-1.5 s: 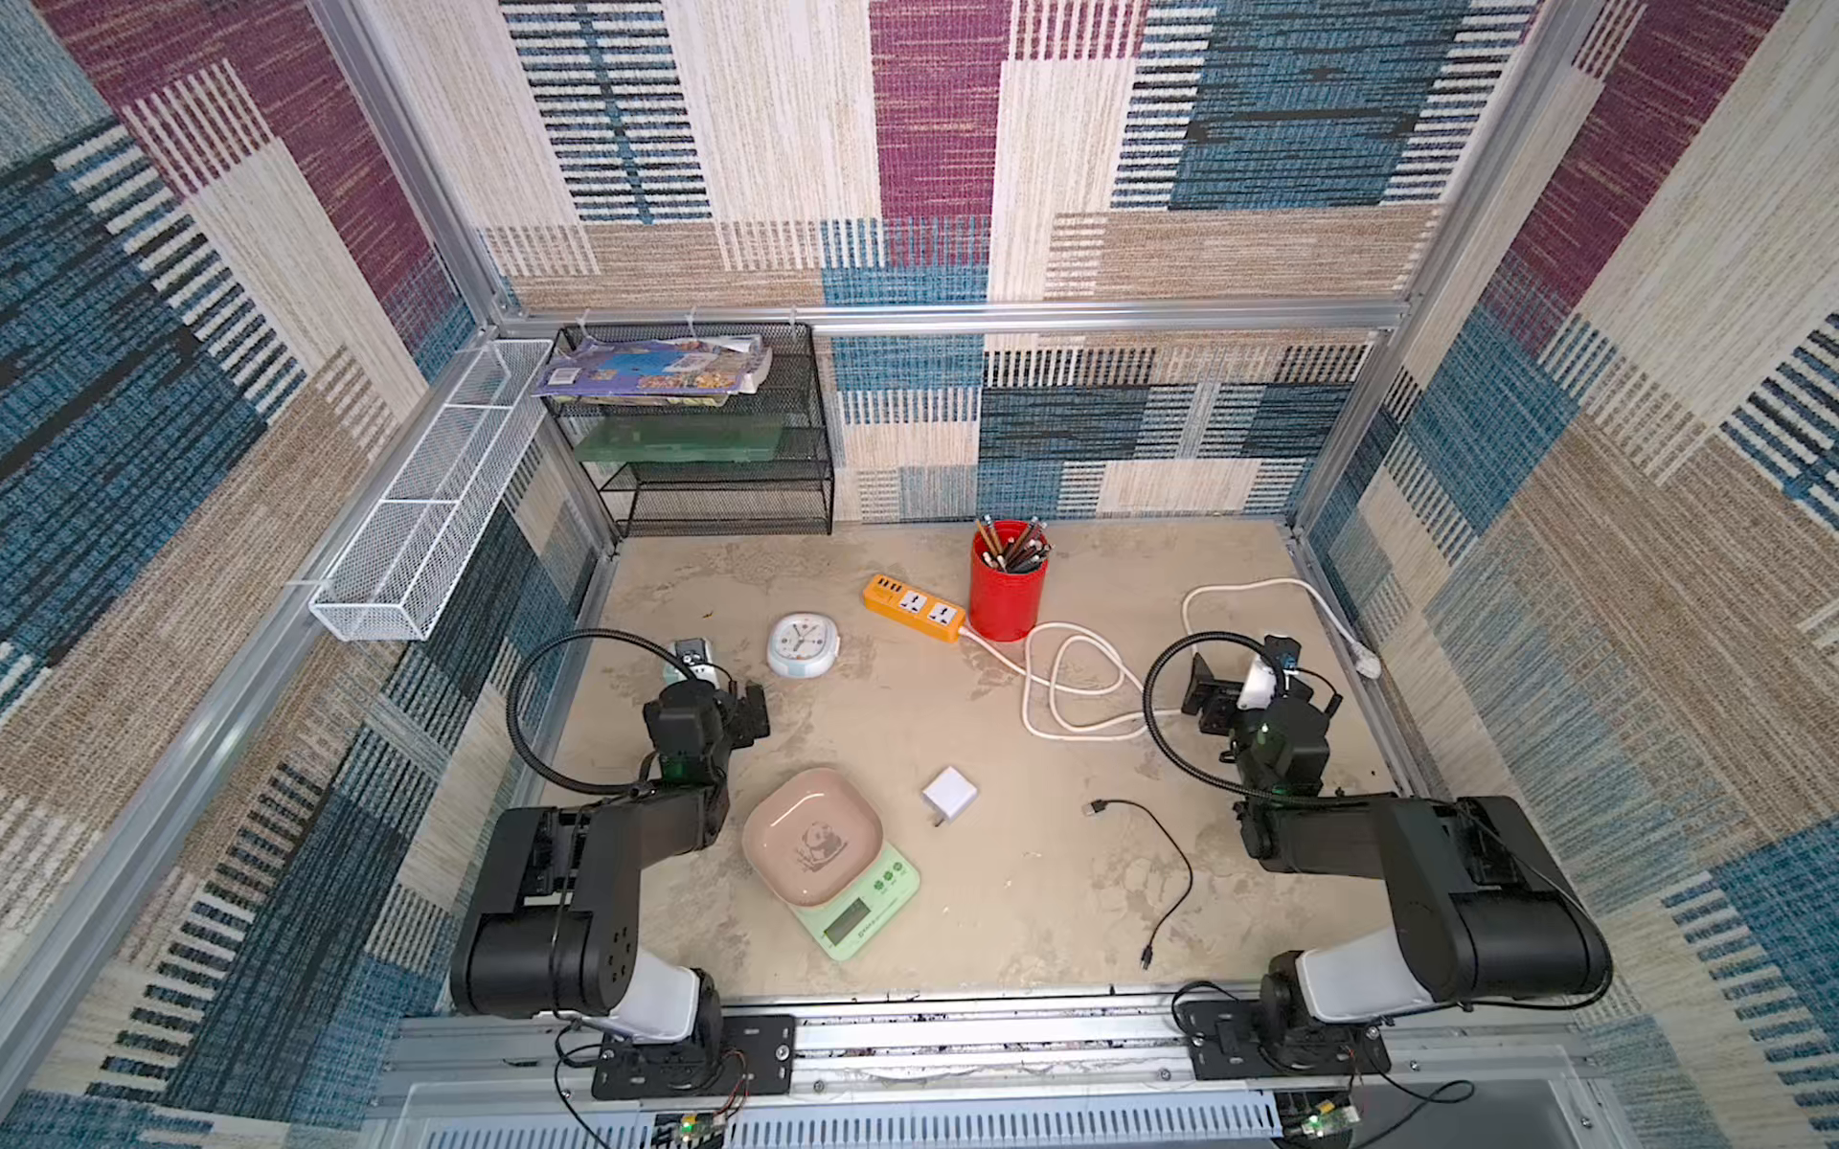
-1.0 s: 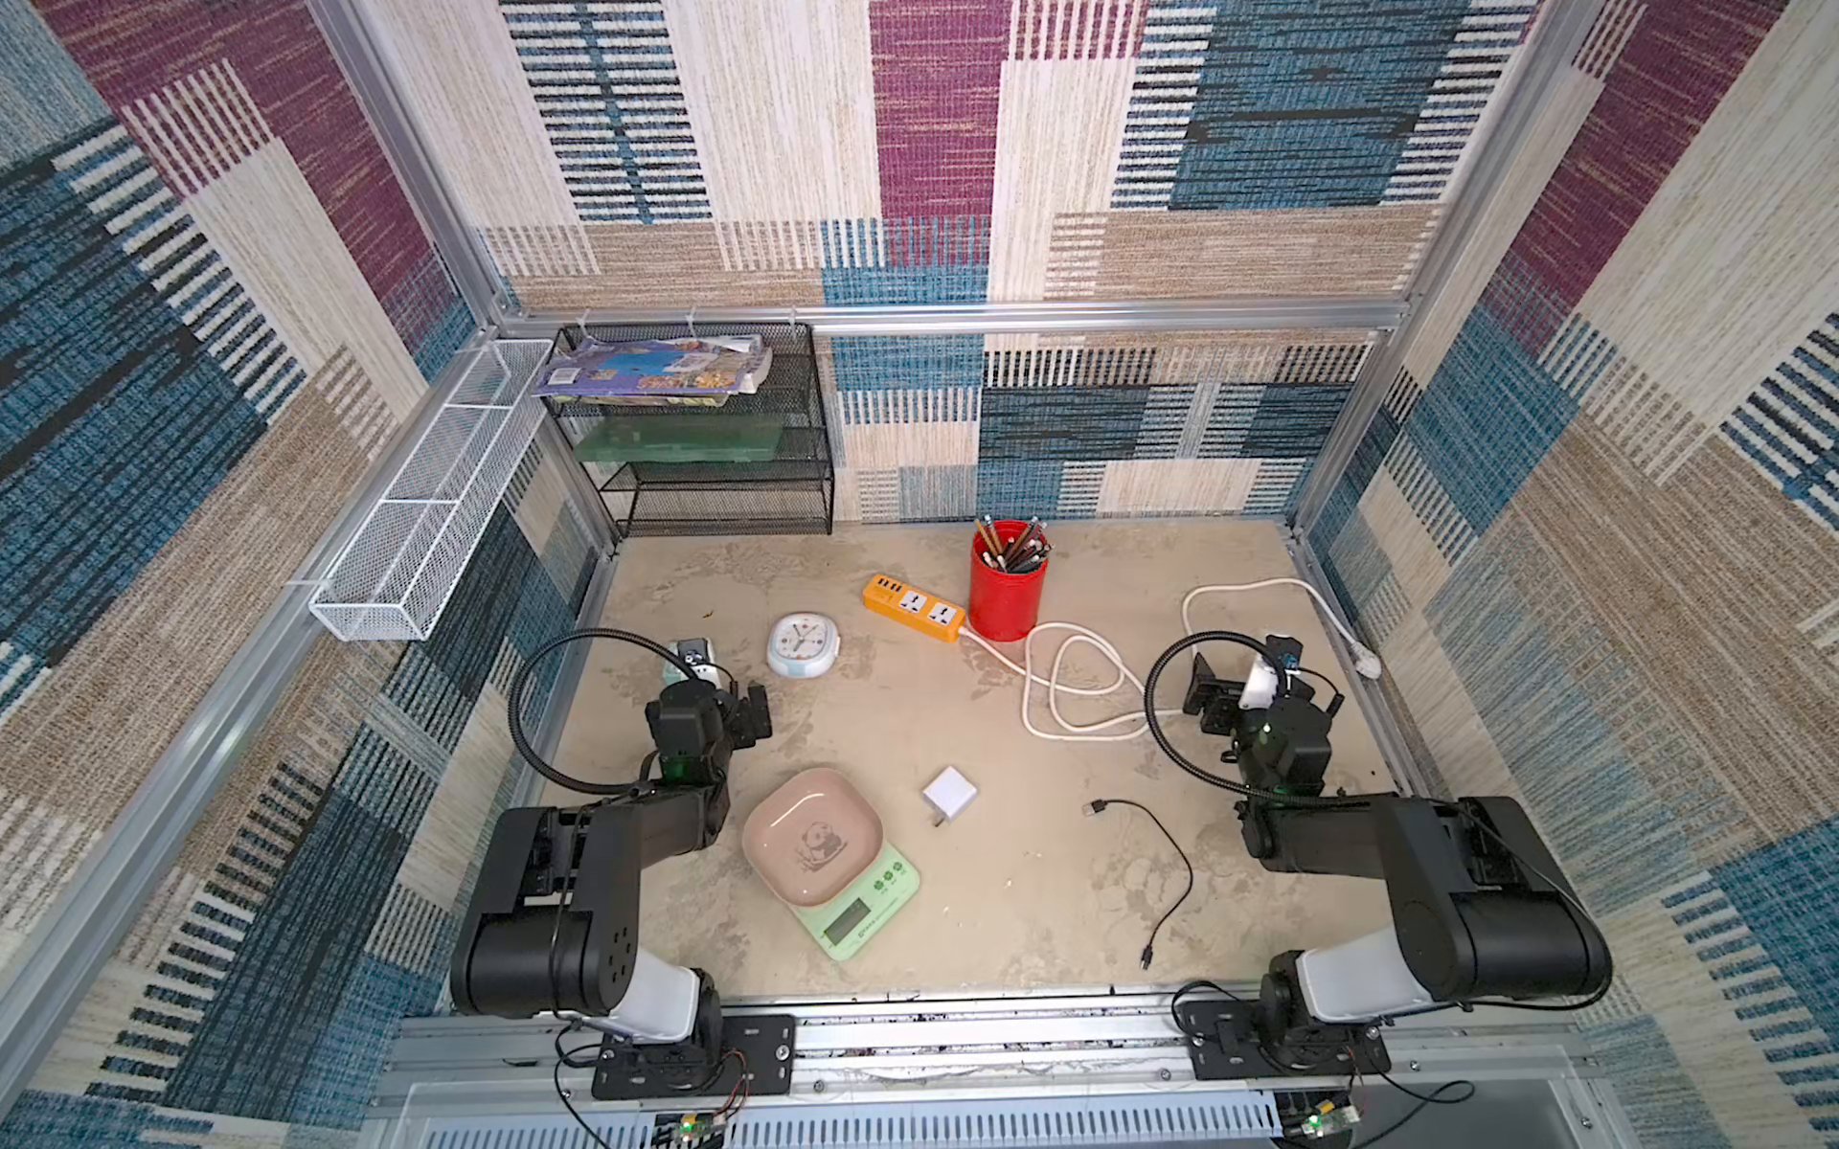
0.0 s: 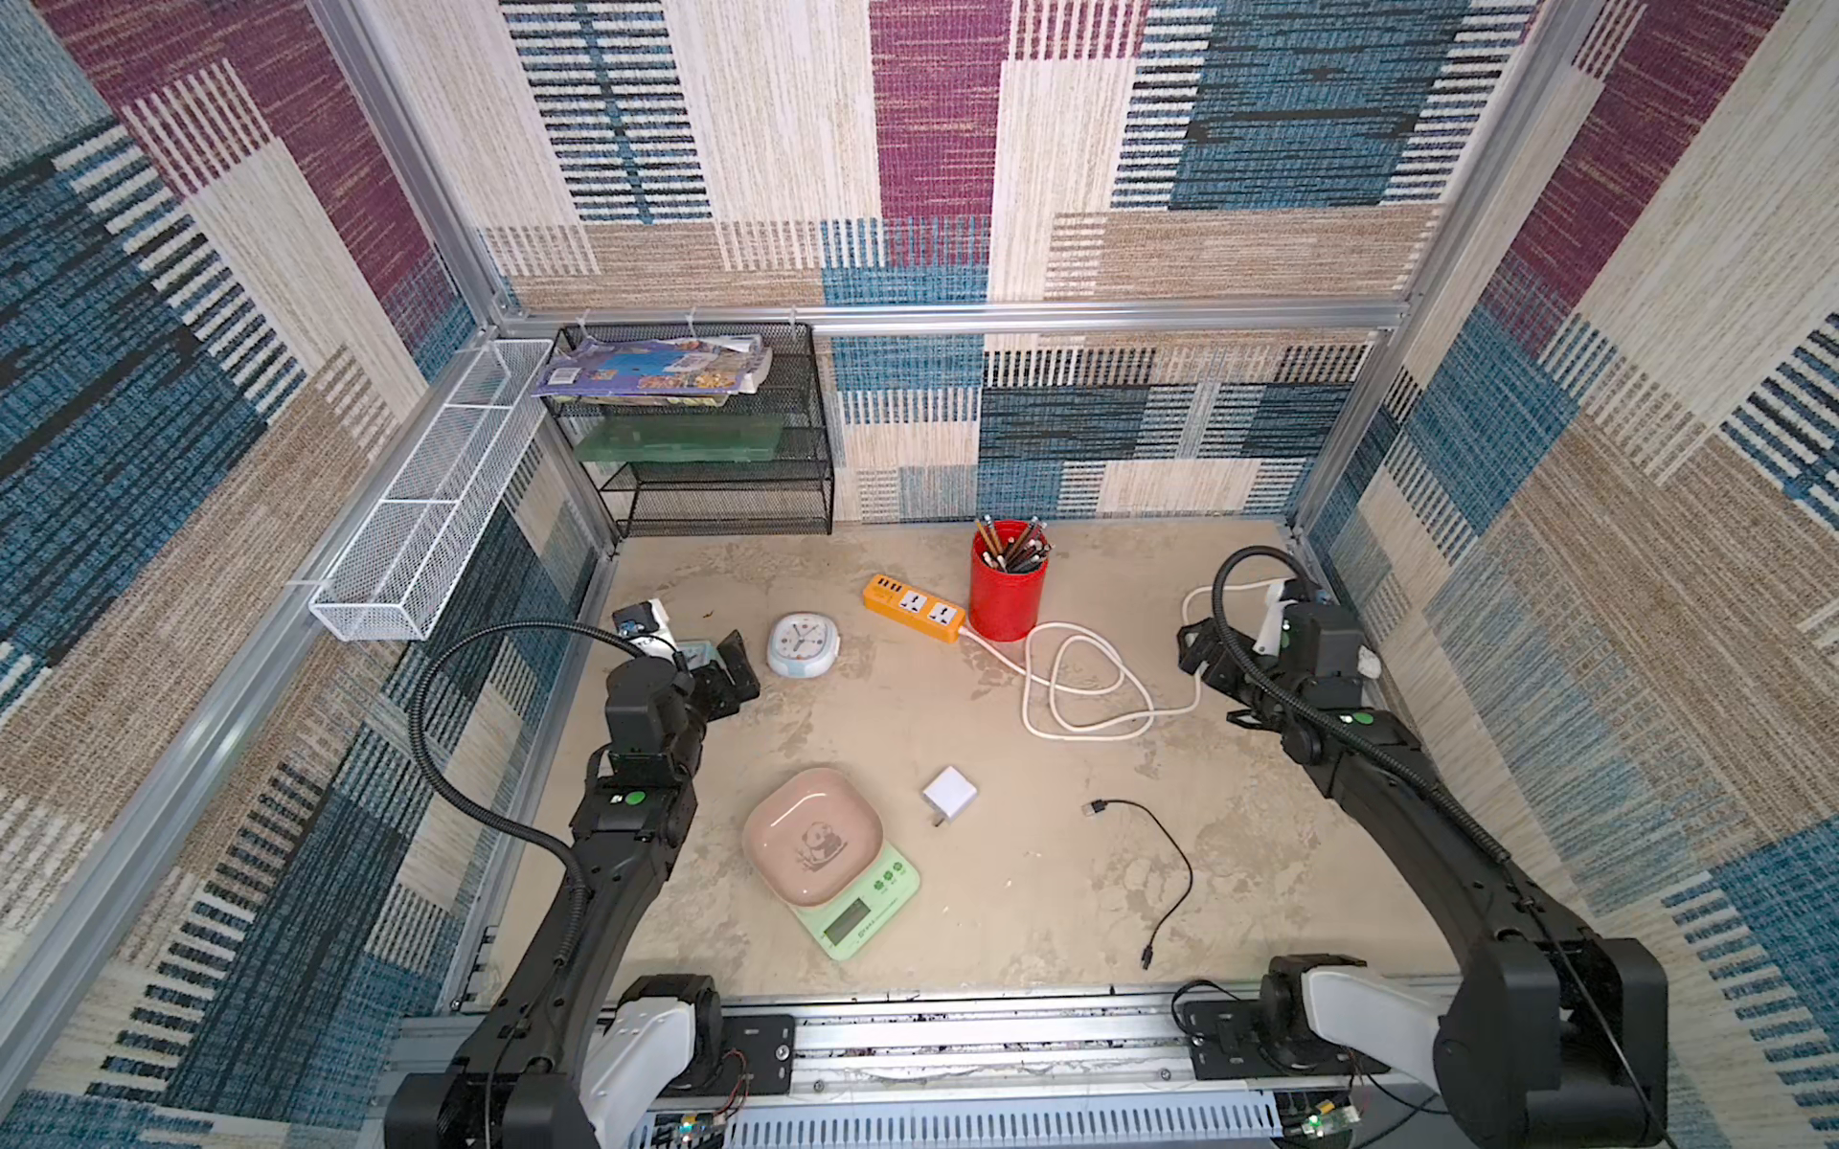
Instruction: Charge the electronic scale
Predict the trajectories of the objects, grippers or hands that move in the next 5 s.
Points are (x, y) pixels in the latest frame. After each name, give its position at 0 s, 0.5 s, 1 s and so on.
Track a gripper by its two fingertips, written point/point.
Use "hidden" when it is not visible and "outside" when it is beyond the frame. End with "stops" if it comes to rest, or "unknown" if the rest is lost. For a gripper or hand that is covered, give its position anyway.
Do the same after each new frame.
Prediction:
robot's left gripper: (661, 660)/(736, 636) (727, 660)/(792, 650) (748, 656)/(807, 653) (755, 659)/(812, 657) (759, 654)/(815, 652) (767, 655)/(820, 655) (775, 657)/(824, 657) stops
robot's right gripper: (1181, 633)/(1237, 663) (1116, 744)/(1185, 765) (1078, 789)/(1149, 792) (1098, 811)/(1158, 813) (1108, 801)/(1138, 801) (1107, 795)/(1165, 797) (1083, 797)/(1144, 799) (1095, 798)/(1124, 800) (1097, 760)/(1159, 775) (1129, 823)/(1193, 850) (1120, 813)/(1177, 830)

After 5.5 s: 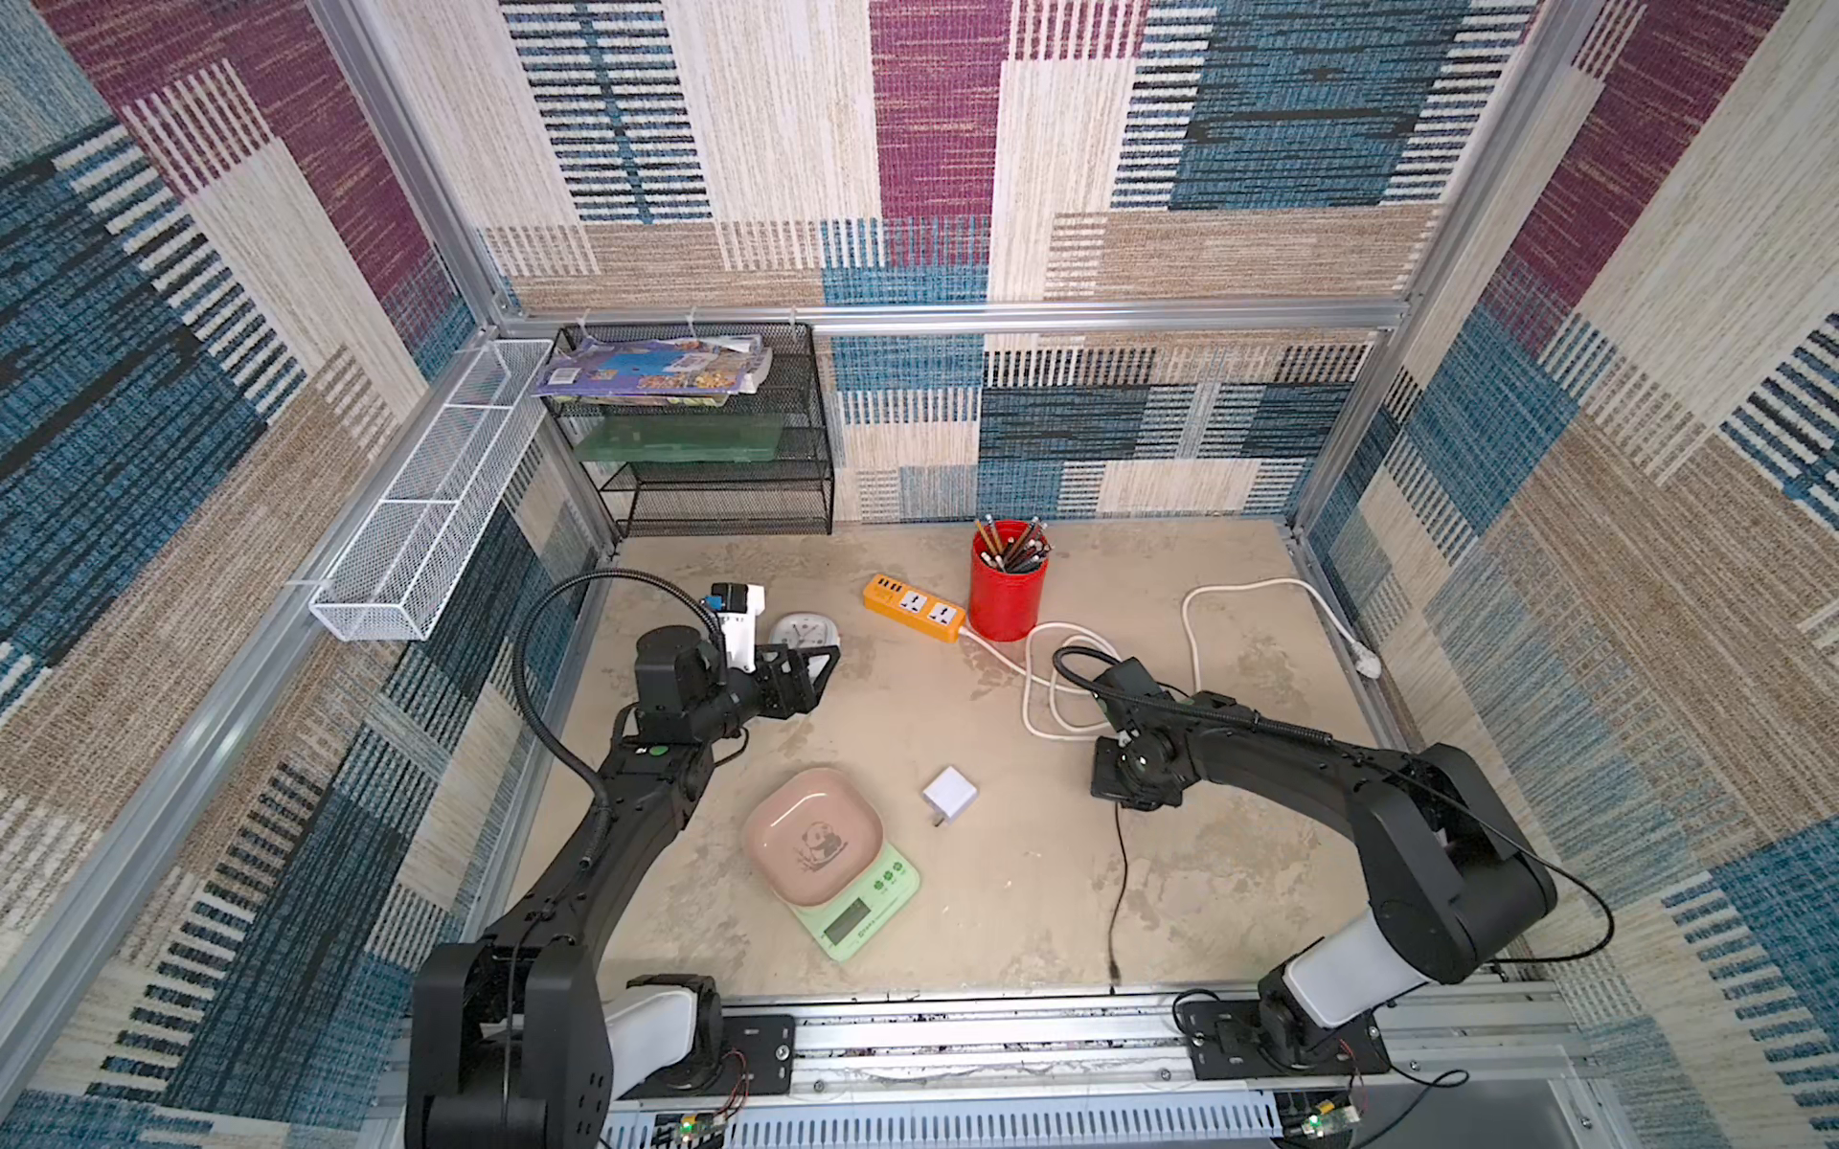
black USB cable: (1123, 865) (1049, 787) (1045, 738) (1044, 743) (1059, 729) (1080, 714) (1078, 723) (1072, 724) (1124, 701) (1154, 725) (1148, 739)
robot's left gripper: (790, 649)/(837, 652) (915, 636)/(947, 641) (971, 666)/(992, 665) (999, 666)/(1007, 666) (1005, 668)/(1006, 668) (1010, 668)/(1011, 668) (1018, 673)/(1019, 674) (1021, 673)/(1021, 674) (976, 687)/(1007, 710) (929, 771)/(978, 803) (926, 784)/(972, 826)
robot's right gripper: (1116, 789)/(1117, 789) (1045, 721)/(1046, 721) (1038, 689)/(1040, 688) (1033, 703)/(1034, 701) (1040, 695)/(1047, 689) (1041, 673)/(1056, 647) (1031, 678)/(1037, 659) (1029, 680)/(1029, 676) (1084, 642)/(1085, 640) (1114, 659)/(1116, 660) (1116, 670)/(1118, 671)

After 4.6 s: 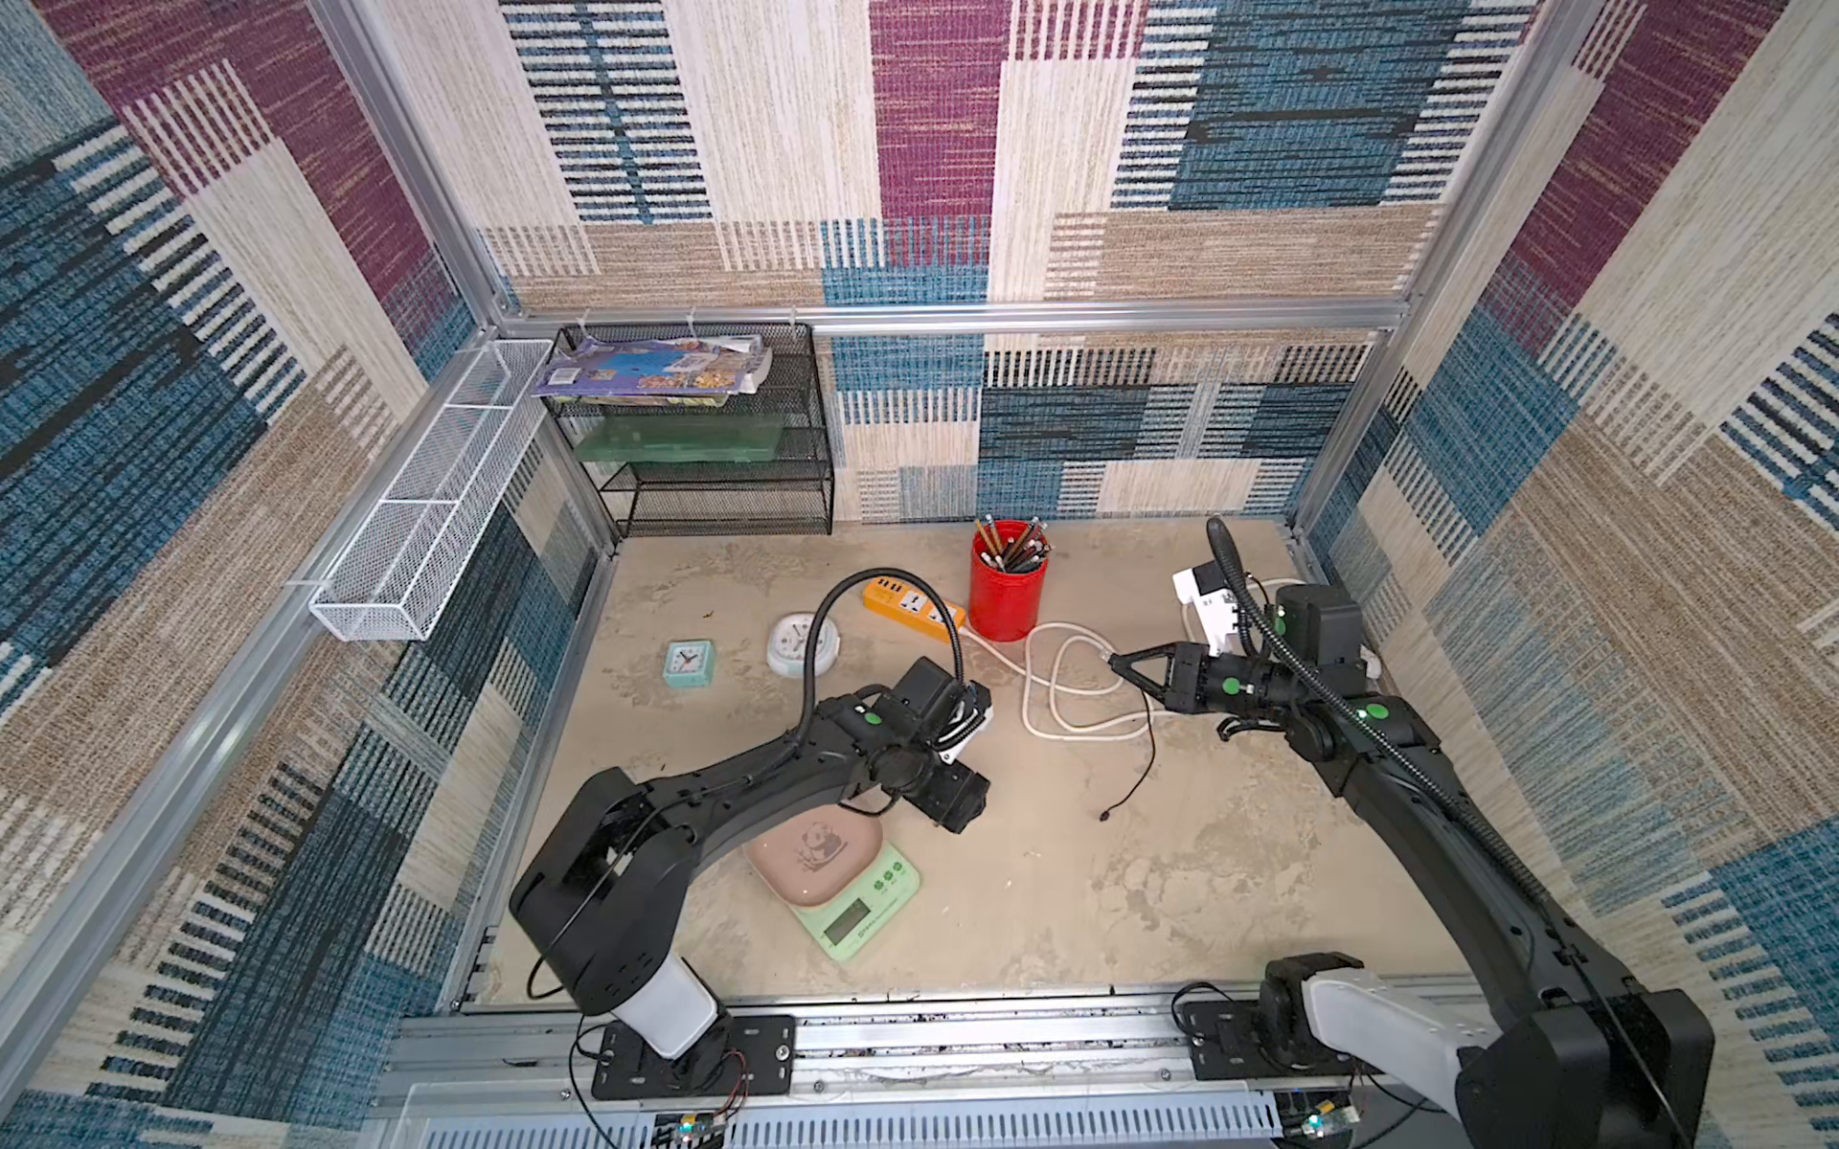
black USB cable: (1152, 732) (1147, 740) (1142, 747) (1109, 765) (1083, 782) (1072, 784) (1069, 787) (1073, 793) (1084, 788) (1095, 764) (1097, 757)
white charger adapter: hidden hidden (974, 755) (985, 743) (991, 732) (988, 732) (989, 733) (994, 744) (995, 740) (1006, 720) (1015, 702)
robot's left gripper: (932, 775)/(981, 810) (928, 786)/(972, 826) (937, 786)/(960, 809) (966, 722)/(982, 759) (979, 718)/(987, 759) (973, 718)/(981, 759) (971, 714)/(976, 754) (982, 724)/(983, 765) (991, 721)/(994, 762) (992, 704)/(1003, 744) (997, 692)/(1011, 732)
robot's right gripper: (1115, 663)/(1117, 663) (1116, 670)/(1118, 670) (1113, 684)/(1115, 684) (1054, 721)/(1056, 720) (1029, 735)/(1031, 734) (1018, 741)/(1020, 740) (1015, 747)/(1017, 746) (1014, 755)/(1017, 754) (1012, 752)/(1036, 738) (1017, 738)/(1044, 717) (1010, 719)/(1030, 707)

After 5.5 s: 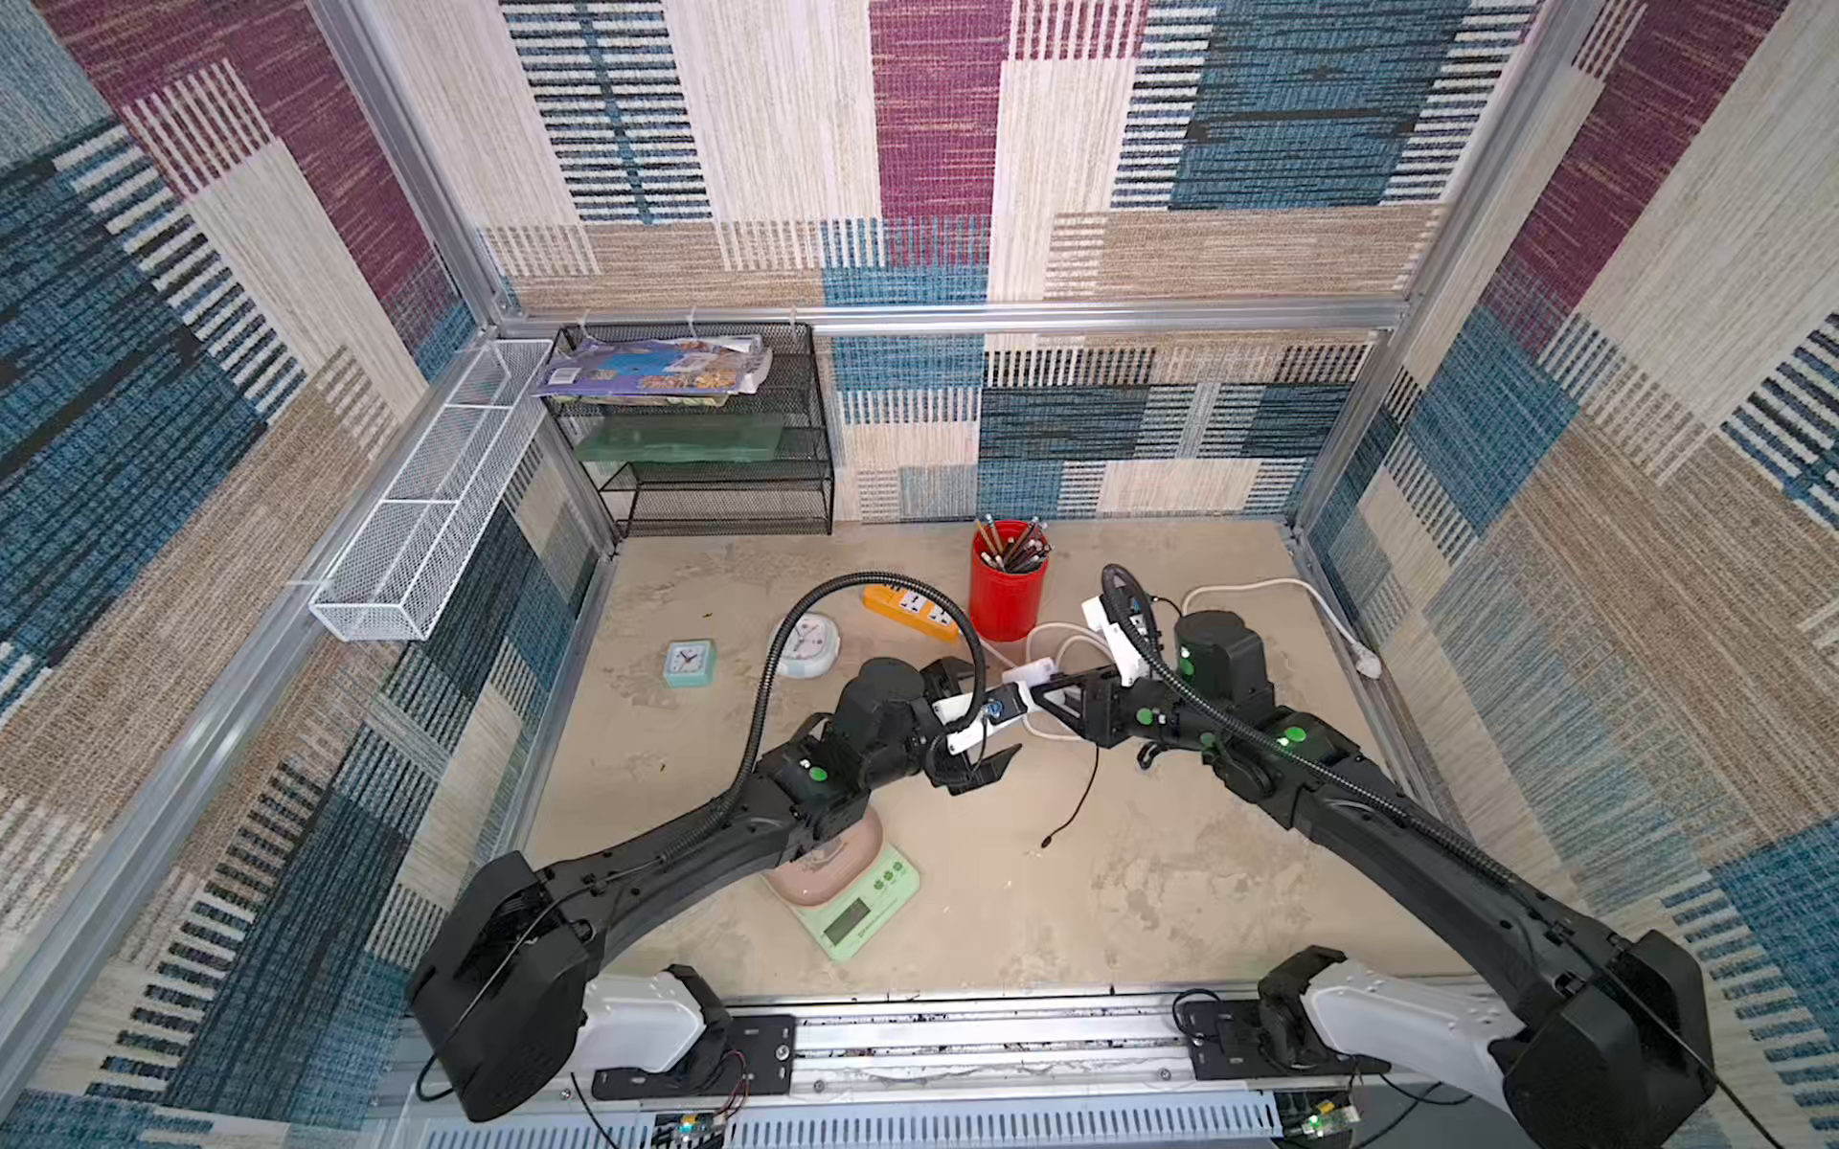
black USB cable: (1095, 755) (1167, 721) (1169, 721) (1172, 723) (1170, 722) (1164, 726) (1158, 730) (1158, 730) (1125, 743) (1065, 759) (1017, 768)
white charger adapter: (1031, 684) (1112, 641) (1115, 643) (1117, 645) (1112, 645) (1104, 652) (1098, 658) (1098, 658) (1065, 672) (1012, 694) (980, 707)
orange power strip: (914, 606) (914, 606) (914, 606) (914, 607) (913, 614) (910, 624) (909, 628) (911, 637) (944, 689) (971, 727) (971, 727)
robot's left gripper: (985, 670)/(1015, 742) (909, 574)/(955, 594) (897, 563)/(937, 565) (869, 564)/(910, 566) (864, 578)/(898, 580) (878, 617)/(913, 615) (855, 593)/(916, 597) (864, 604)/(911, 604) (896, 678)/(942, 667) (865, 681)/(915, 661) (783, 691)/(837, 671)
robot's right gripper: (1035, 692)/(1046, 688) (1113, 646)/(1128, 646) (1115, 650)/(1130, 649) (1119, 650)/(1134, 650) (1114, 653)/(1129, 652) (1102, 659)/(1117, 658) (1098, 662)/(1113, 662) (1097, 663)/(1112, 662) (1083, 673)/(1098, 672) (993, 685)/(1011, 684) (962, 697)/(982, 697)

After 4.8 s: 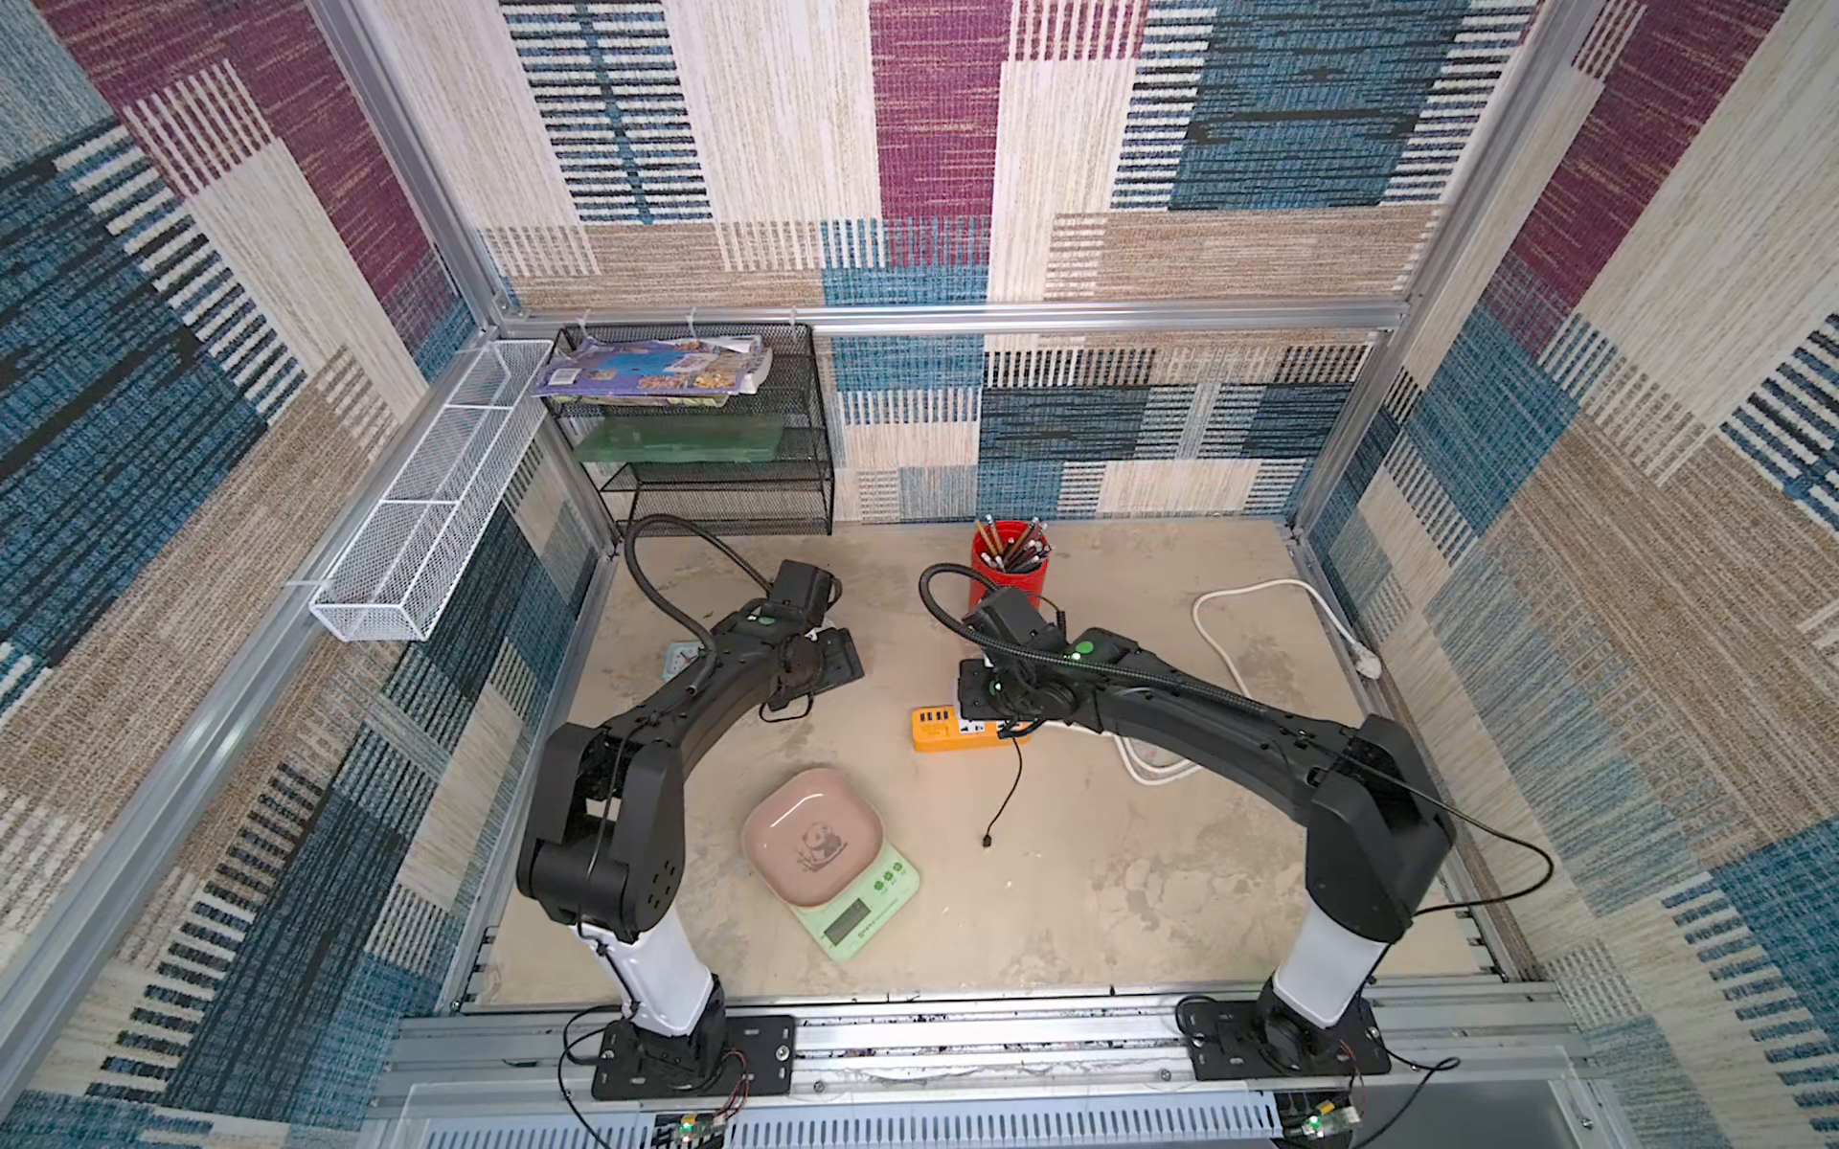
black USB cable: (1020, 764) (1011, 776) (1009, 784) (1001, 782) (1008, 771) (1011, 767) (1009, 770) (1009, 770) (1011, 749) (1009, 692) (1009, 684)
robot's left gripper: (797, 686)/(850, 666) (772, 695)/(828, 676) (769, 694)/(825, 676) (770, 696)/(825, 678) (771, 695)/(827, 677) (774, 699)/(830, 682) (785, 690)/(838, 674) (788, 688)/(839, 675) (823, 697)/(867, 690) (912, 732)/(941, 744) (930, 746)/(945, 753)
robot's right gripper: (963, 692)/(983, 692) (967, 704)/(987, 704) (962, 711)/(982, 710) (963, 715)/(982, 714) (942, 679)/(993, 675) (975, 730)/(1032, 721) (962, 813)/(1008, 810) (966, 830)/(994, 831) (966, 790)/(968, 790) (957, 725)/(958, 725) (949, 719)/(950, 720)

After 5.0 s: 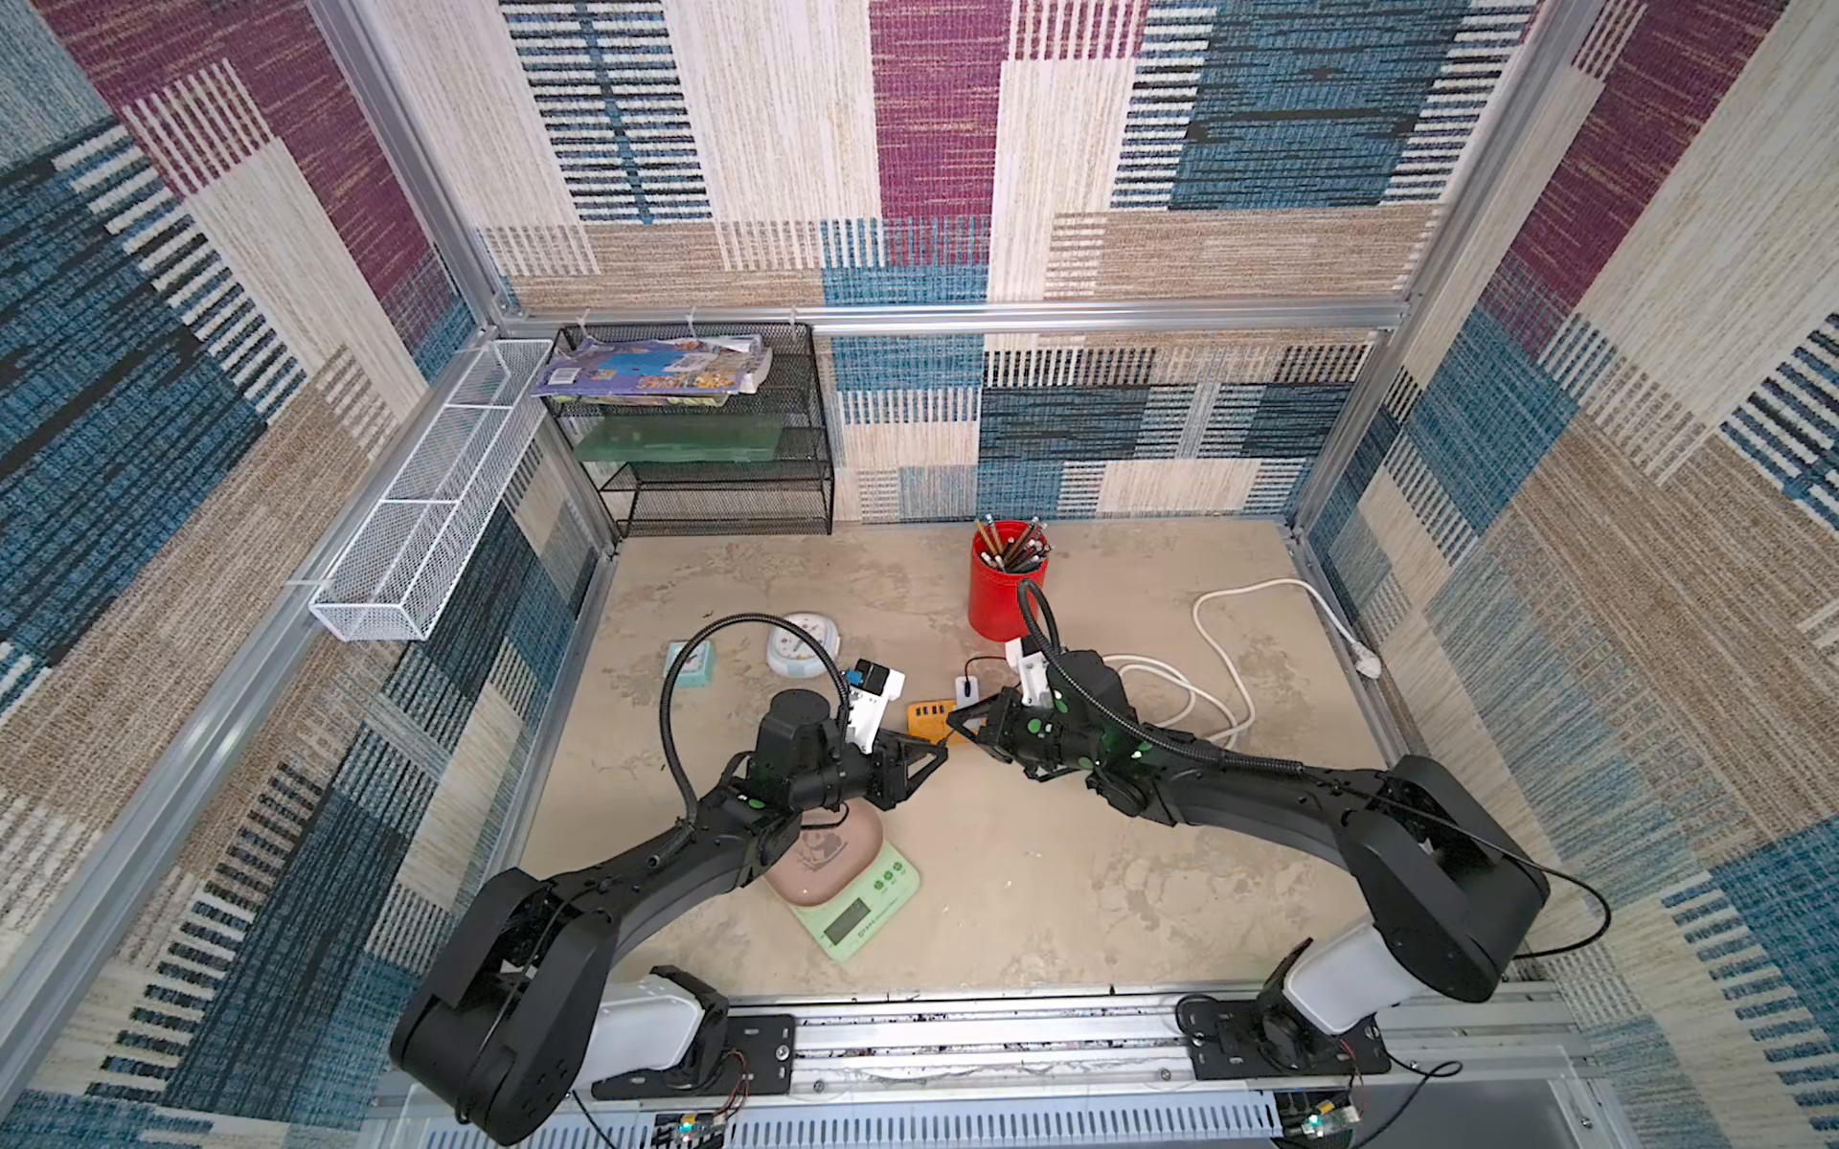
robot's left gripper: (930, 746)/(945, 753) (935, 748)/(944, 753) (938, 741)/(942, 743) (941, 727)/(944, 729) (944, 720)/(946, 723) (948, 720)/(950, 723) (950, 718)/(952, 720) (950, 716)/(952, 719) (931, 696)/(952, 720) (807, 737)/(851, 730) (731, 850)/(781, 819)
robot's right gripper: (949, 719)/(950, 720) (949, 715)/(950, 716) (949, 708)/(964, 719) (1043, 717)/(1064, 713) (1019, 686)/(1030, 650) (967, 699)/(967, 665) (961, 709)/(959, 683) (954, 709)/(953, 699) (961, 695)/(961, 692) (968, 669)/(969, 667) (968, 643)/(969, 641)

